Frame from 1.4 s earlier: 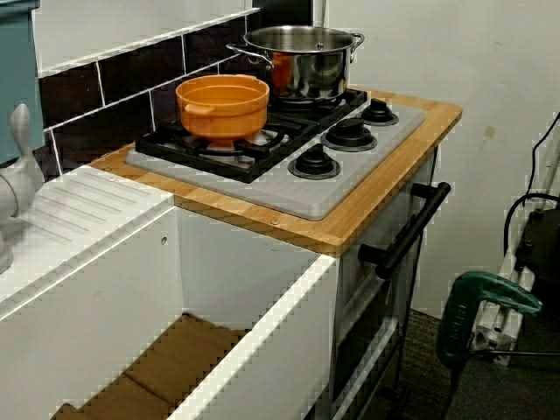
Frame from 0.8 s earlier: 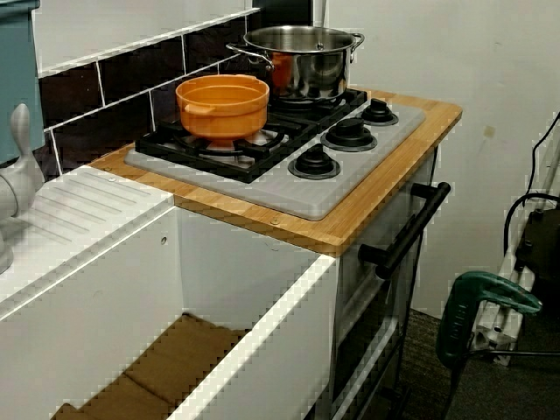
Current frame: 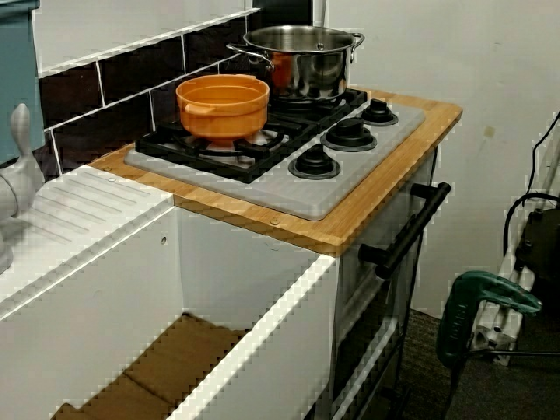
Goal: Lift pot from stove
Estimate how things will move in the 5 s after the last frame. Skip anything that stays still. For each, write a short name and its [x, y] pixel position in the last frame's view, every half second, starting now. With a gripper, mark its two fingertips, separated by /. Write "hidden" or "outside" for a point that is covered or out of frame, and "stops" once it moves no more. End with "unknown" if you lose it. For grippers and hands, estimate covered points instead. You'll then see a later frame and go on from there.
orange pot: [222, 107] [222, 107] [222, 107] [222, 108] [224, 111] [226, 115] [227, 111] [226, 94] [227, 73] [232, 47] [236, 21]
black robot gripper: outside outside outside [233, 111]/[280, 116] [242, 118]/[278, 123] [254, 128]/[275, 131] [261, 126]/[275, 129] [261, 107]/[276, 111] [264, 86]/[279, 90] [269, 62]/[285, 65] [275, 37]/[290, 40]

